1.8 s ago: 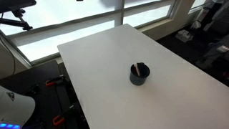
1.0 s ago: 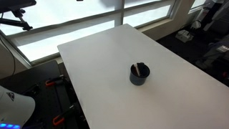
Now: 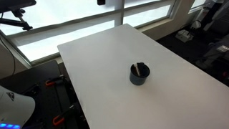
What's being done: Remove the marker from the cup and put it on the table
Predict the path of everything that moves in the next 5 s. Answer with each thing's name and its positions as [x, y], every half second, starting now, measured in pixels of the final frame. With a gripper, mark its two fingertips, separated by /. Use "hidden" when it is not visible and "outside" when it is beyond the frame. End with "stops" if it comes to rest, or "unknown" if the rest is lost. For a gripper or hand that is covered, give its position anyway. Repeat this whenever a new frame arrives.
gripper: [101, 4]/outside [117, 6]/outside [139, 15]/[114, 12] [161, 27]/[136, 28] [155, 41]/[135, 40] [150, 50]/[132, 50] [143, 58]/[133, 59] [143, 60]/[132, 62] [139, 62]/[131, 65] [139, 65]/[133, 67] [136, 67]/[136, 67]

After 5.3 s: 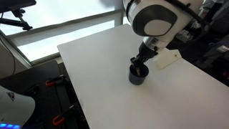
gripper: [136, 67]/[134, 68] [140, 64]/[131, 69] [143, 60]/[130, 65] [142, 61]/[128, 63] [142, 63]/[127, 63] [144, 65]/[129, 63] [142, 68]/[130, 67] [137, 69]/[134, 69] [135, 72]/[133, 72] [142, 70]/[131, 67] [145, 58]/[129, 52]

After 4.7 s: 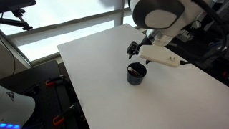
gripper: [146, 63]/[130, 59] [142, 57]/[126, 50] [145, 56]/[132, 45] [144, 58]/[133, 46] [138, 63]/[131, 50] [137, 63]/[131, 49] [136, 60]/[130, 46] [127, 53]/[126, 35] [131, 66]/[133, 50] [134, 74]/[134, 58] [135, 75]/[134, 60]

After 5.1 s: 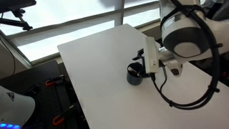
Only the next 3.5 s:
brown marker with white cap: [134, 72] [134, 72] [135, 71] [135, 70] [135, 64] [136, 47] [132, 44] [129, 44]
gripper: [135, 74]/[134, 61] [134, 73]/[132, 62] [132, 73]/[131, 67] [131, 72]/[131, 69] [133, 66]/[133, 63] [134, 47]/[132, 44] [133, 42]/[131, 40] [128, 49]/[126, 47]

